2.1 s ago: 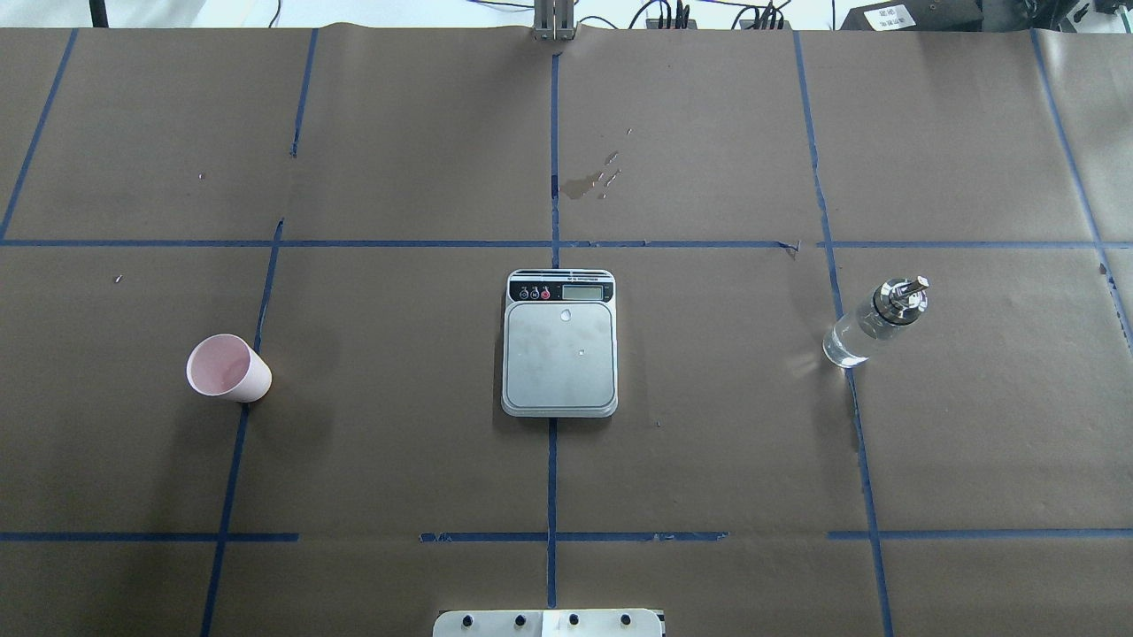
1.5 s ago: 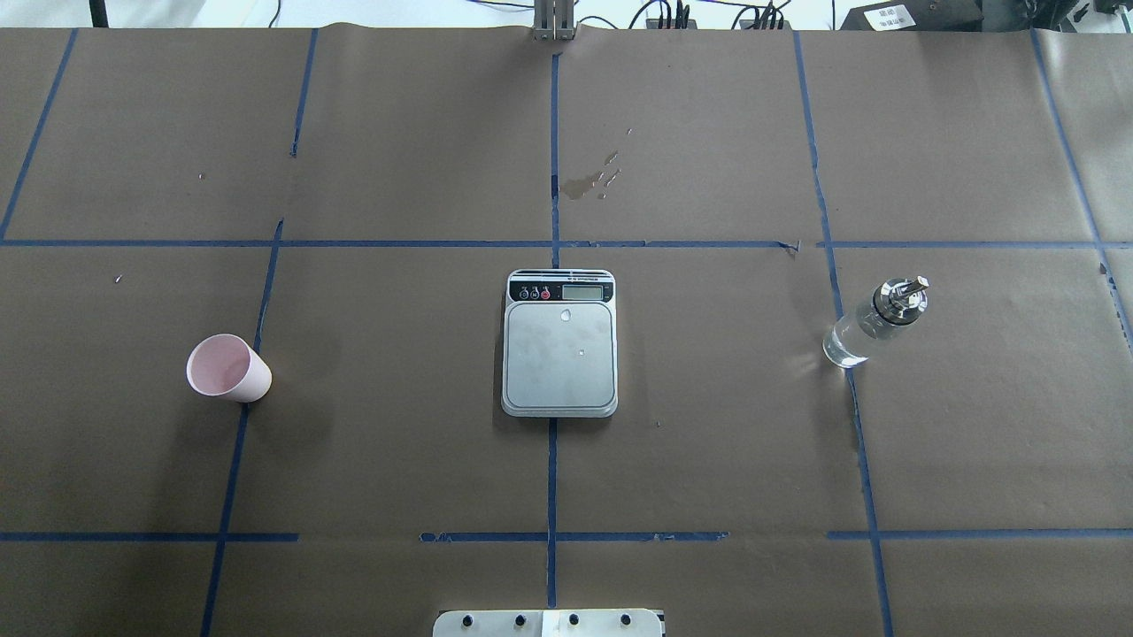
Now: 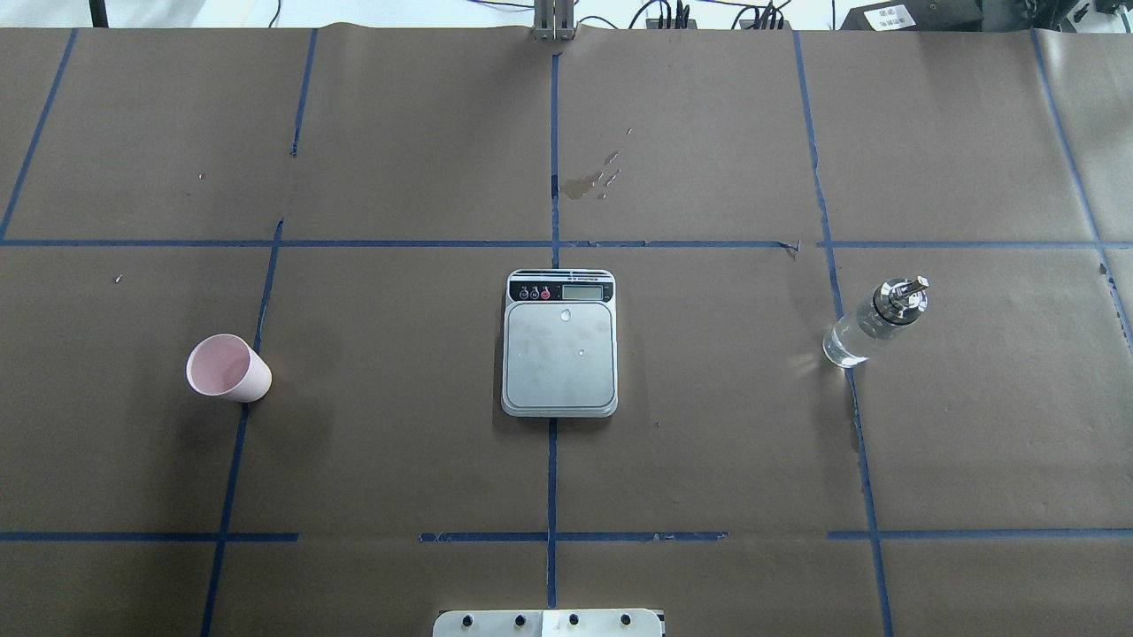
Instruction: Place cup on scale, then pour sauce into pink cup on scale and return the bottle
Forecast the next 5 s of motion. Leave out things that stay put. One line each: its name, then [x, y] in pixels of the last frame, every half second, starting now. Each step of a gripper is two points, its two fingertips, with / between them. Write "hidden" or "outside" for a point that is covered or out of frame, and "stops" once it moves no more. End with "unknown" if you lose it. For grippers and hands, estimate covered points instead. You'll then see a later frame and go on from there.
pink cup: [228, 368] [228, 368] [228, 368] [228, 368] [228, 368] [228, 368] [232, 363] [242, 351] [251, 339] [302, 306] [393, 286]
left gripper: outside [21, 191]/[21, 200] [84, 222]/[85, 231] [166, 268]/[168, 277] [202, 299]/[204, 308] [207, 324]/[209, 333] [215, 340]/[216, 348] [217, 332]/[215, 340] [219, 324]/[214, 331] [271, 288]/[266, 295] [371, 269]/[365, 277]

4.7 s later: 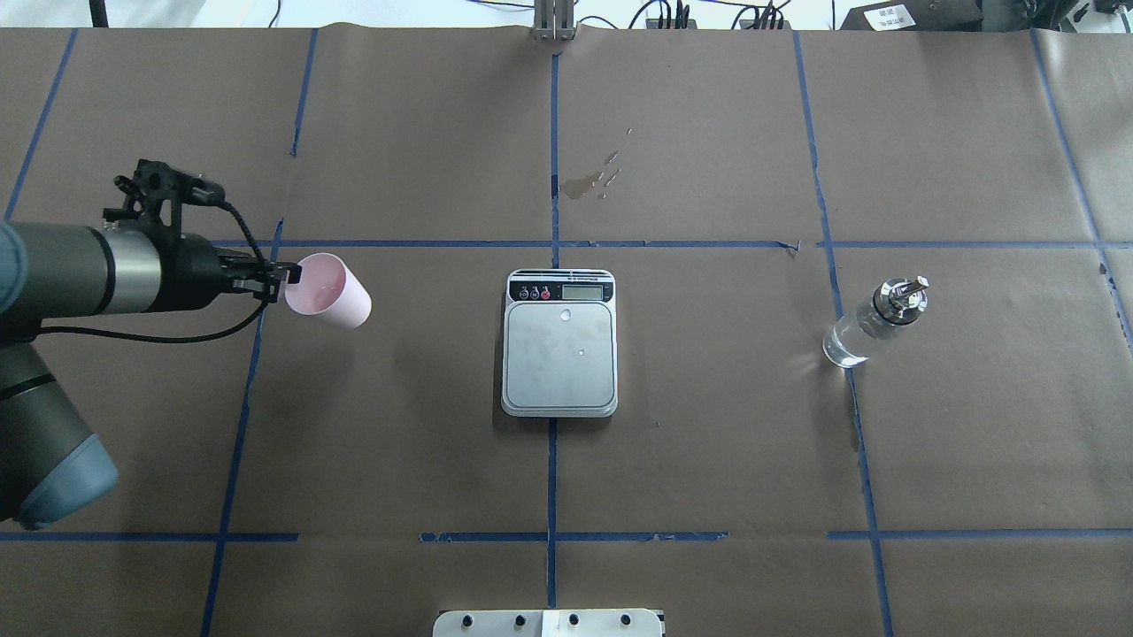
pink cup: [328, 290] [450, 282] [537, 315] [559, 325] [555, 321] [551, 324] [545, 322] stops
left gripper: [297, 271]/[292, 278] [434, 268]/[429, 276] [541, 302]/[536, 311] [568, 315]/[563, 324] [565, 310]/[560, 319] [563, 311]/[558, 320] [562, 309]/[559, 318] [546, 296]/[543, 306] [461, 246]/[457, 257] [225, 172]/[222, 183] outside

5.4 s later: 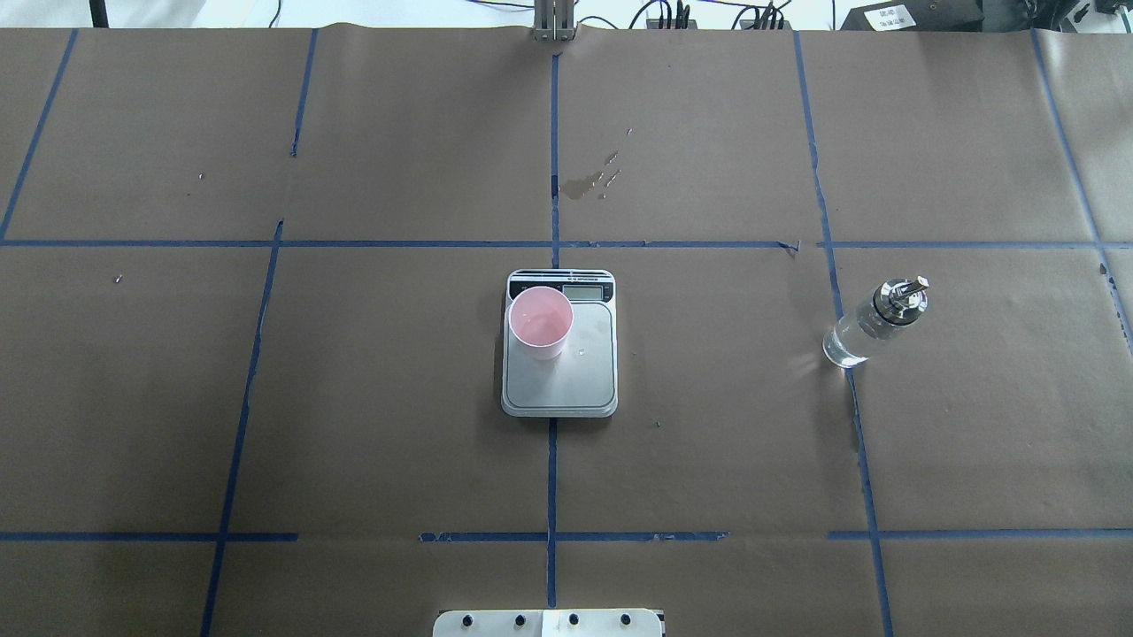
right gripper: outside outside [1039, 275]/[1070, 266] [1002, 311]/[1038, 307] [904, 366]/[976, 368] [852, 372]/[929, 374] [843, 362]/[921, 363] [839, 345]/[919, 347] [833, 333]/[912, 335] [828, 322]/[906, 324] [831, 312]/[900, 315]

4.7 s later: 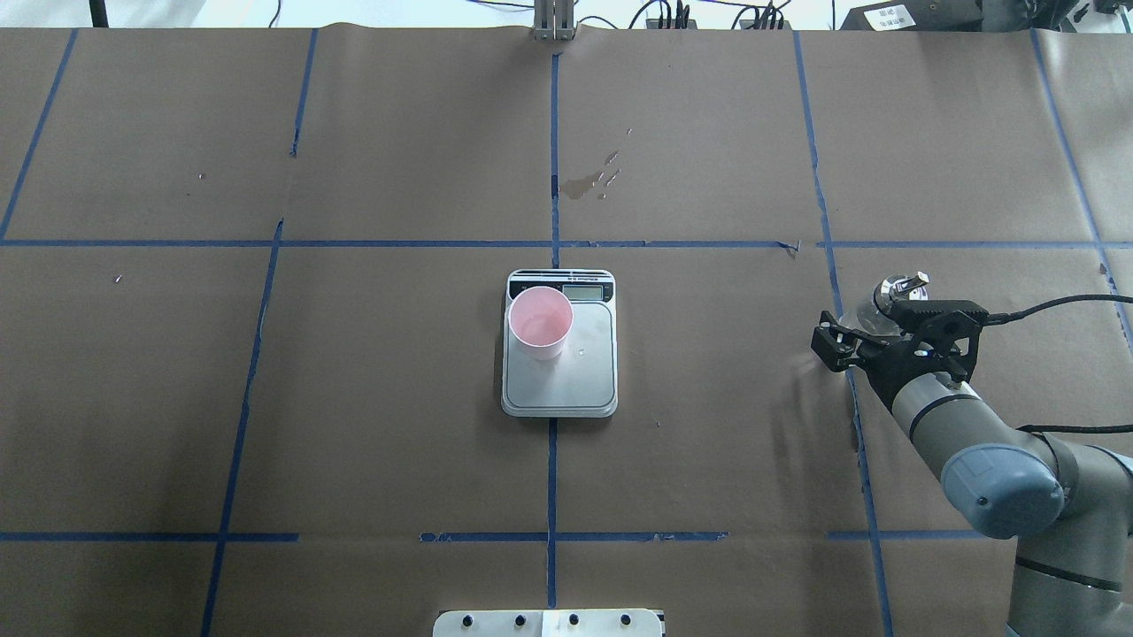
clear bottle with metal spout: [875, 320] [873, 316] [872, 312] [864, 291] [855, 255] [835, 236] [815, 216] [803, 214] [746, 206] [722, 218] [704, 227]
right gripper: [825, 317]/[903, 318] [837, 307]/[898, 312] [844, 300]/[894, 307] [834, 281]/[886, 287] [823, 246]/[878, 251] [804, 228]/[860, 232] [785, 209]/[841, 213] [775, 209]/[830, 208] [718, 202]/[777, 192] [697, 226]/[749, 202] [686, 242]/[726, 207]

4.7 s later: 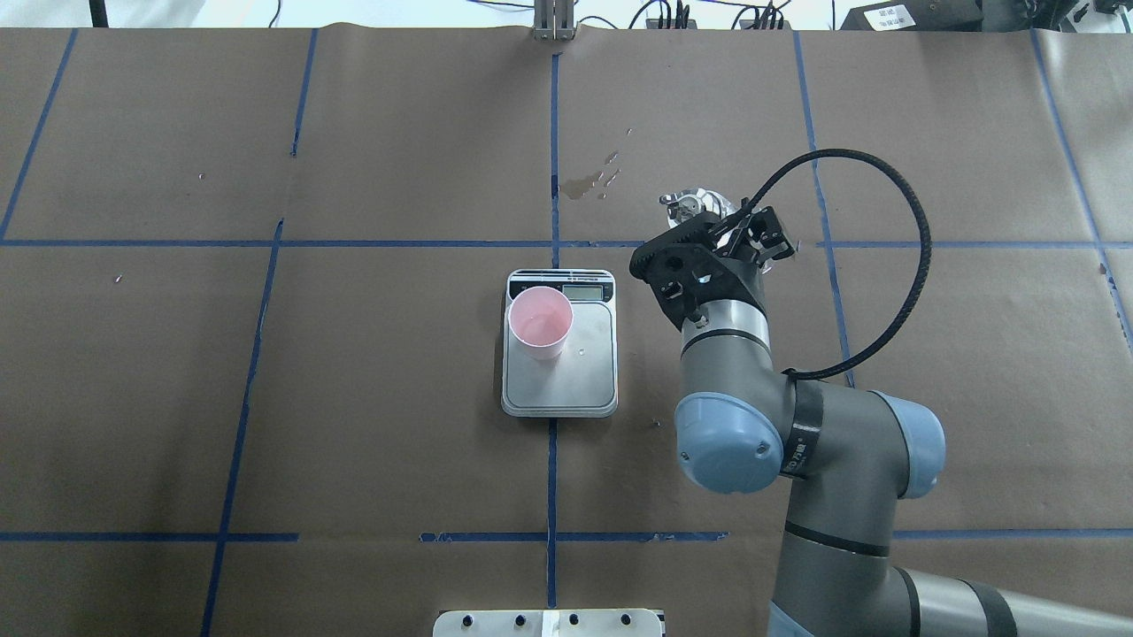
clear bottle with metal spout: [712, 225] [698, 230] [685, 235] [674, 238] [673, 233] stops
right gripper: [689, 239]/[736, 207] [684, 245]/[717, 207] [678, 252]/[698, 207] [674, 255]/[681, 206] [671, 250]/[675, 201] stops

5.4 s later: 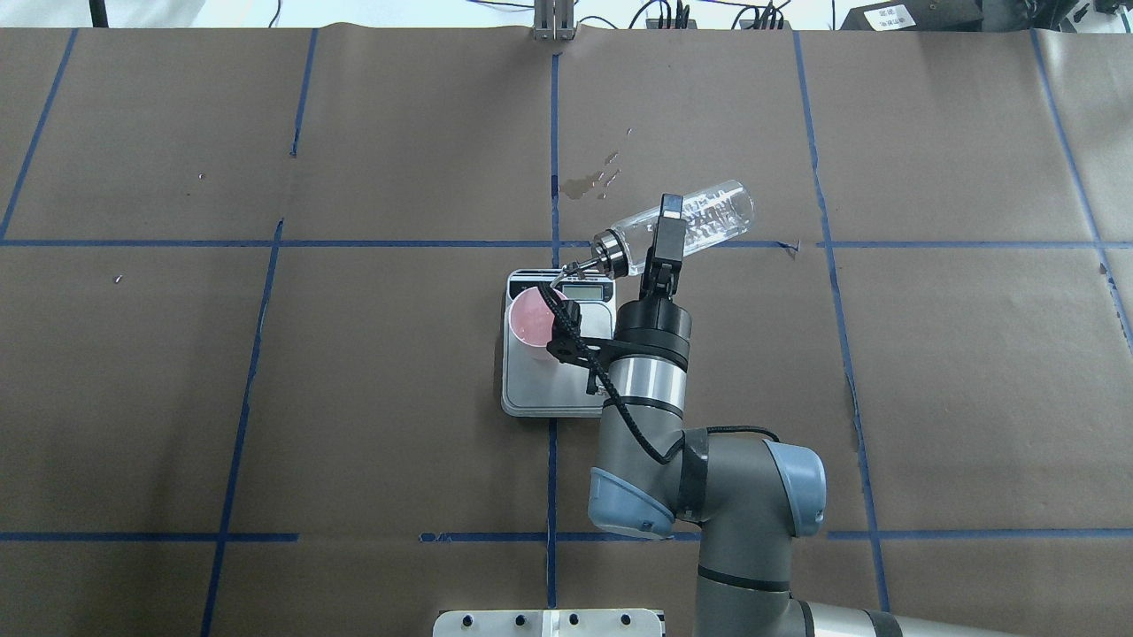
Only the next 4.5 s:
clear bottle with metal spout: [671, 230] [661, 249] [646, 275] [670, 281] [755, 293] [821, 307] [839, 314] [845, 319] stops
right gripper: [669, 248]/[673, 198] [656, 264]/[673, 219] [622, 282]/[673, 255] [639, 270]/[701, 270] [721, 284]/[783, 286] [788, 295]/[847, 300] [808, 302]/[864, 307] [815, 306]/[870, 312] stops

